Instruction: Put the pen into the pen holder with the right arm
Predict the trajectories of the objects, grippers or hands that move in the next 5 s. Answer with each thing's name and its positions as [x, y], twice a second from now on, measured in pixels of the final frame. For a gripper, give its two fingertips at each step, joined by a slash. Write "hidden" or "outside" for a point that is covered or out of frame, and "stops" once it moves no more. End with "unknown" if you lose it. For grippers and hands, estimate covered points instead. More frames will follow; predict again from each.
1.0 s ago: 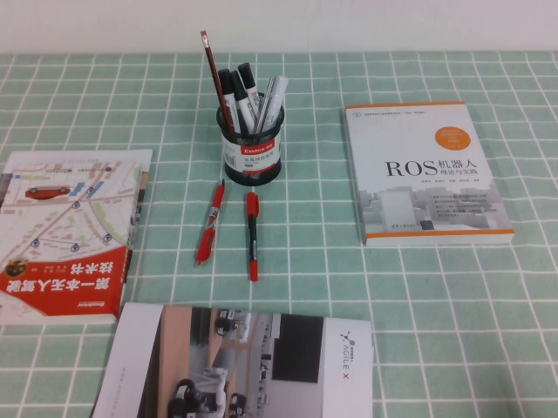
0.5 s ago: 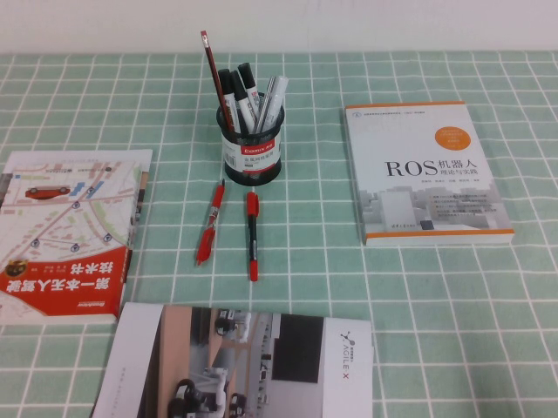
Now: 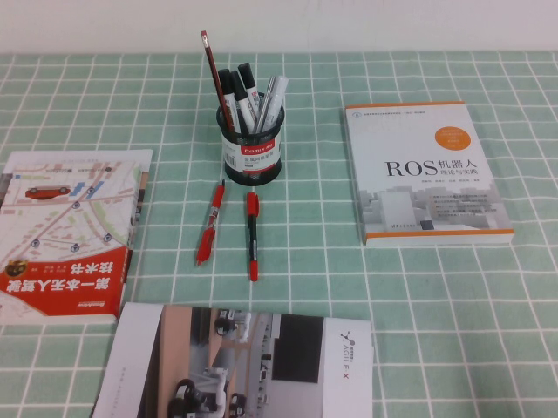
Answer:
black pen with red cap: [253, 236] [253, 236] [253, 236] [253, 236] [253, 236] [253, 236] [245, 194] [236, 142] [227, 90] [253, 58] [262, 67]
black robot gripper: outside outside [499, 298]/[487, 265] [388, 266]/[360, 236] [267, 235]/[256, 212] [243, 239]/[261, 230] [233, 200]/[254, 194] [227, 150]/[244, 144] [220, 101]/[233, 94] [246, 74]/[260, 70] [254, 86]/[268, 83]

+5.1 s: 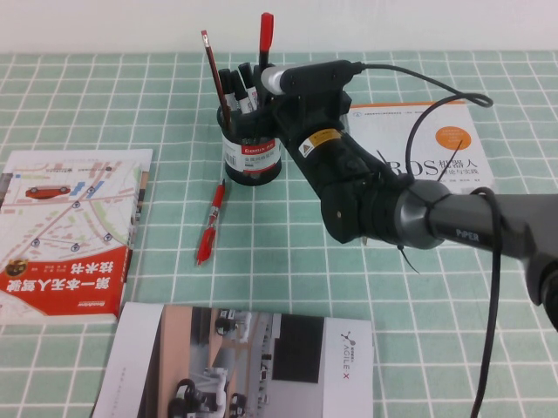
black pen with red cap: [262, 71] [262, 87] [260, 106] [259, 118] stops
black robot gripper: [255, 90]/[269, 87] [254, 106]/[269, 104] [244, 126]/[263, 104] [294, 189]/[302, 150] [403, 293]/[387, 242] outside outside outside outside outside outside

